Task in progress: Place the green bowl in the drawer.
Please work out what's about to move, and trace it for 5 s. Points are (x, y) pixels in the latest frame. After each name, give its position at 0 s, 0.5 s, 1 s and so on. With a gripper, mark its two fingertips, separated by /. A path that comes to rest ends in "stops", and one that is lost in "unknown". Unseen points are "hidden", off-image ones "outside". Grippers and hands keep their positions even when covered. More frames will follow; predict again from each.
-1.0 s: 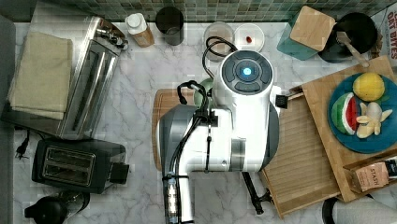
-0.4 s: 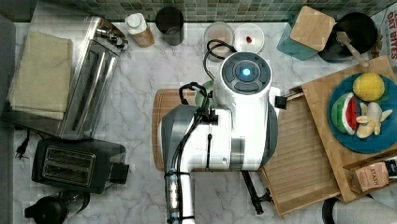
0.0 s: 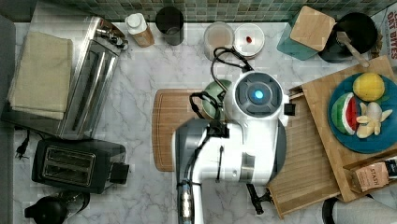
green bowl: (222, 100) (259, 118) (295, 136) (307, 136) (295, 136) (289, 144) (293, 146) (288, 151) stops
gripper: (238, 120)/(234, 115) (276, 144)/(272, 139) (315, 163)/(313, 158) (321, 155)/(318, 150) (308, 153)/(304, 149) (302, 161)/(299, 156) (305, 165)/(302, 160) (300, 169)/(297, 164) (304, 179)/(295, 166) (312, 183)/(297, 159) (314, 182)/(299, 158)

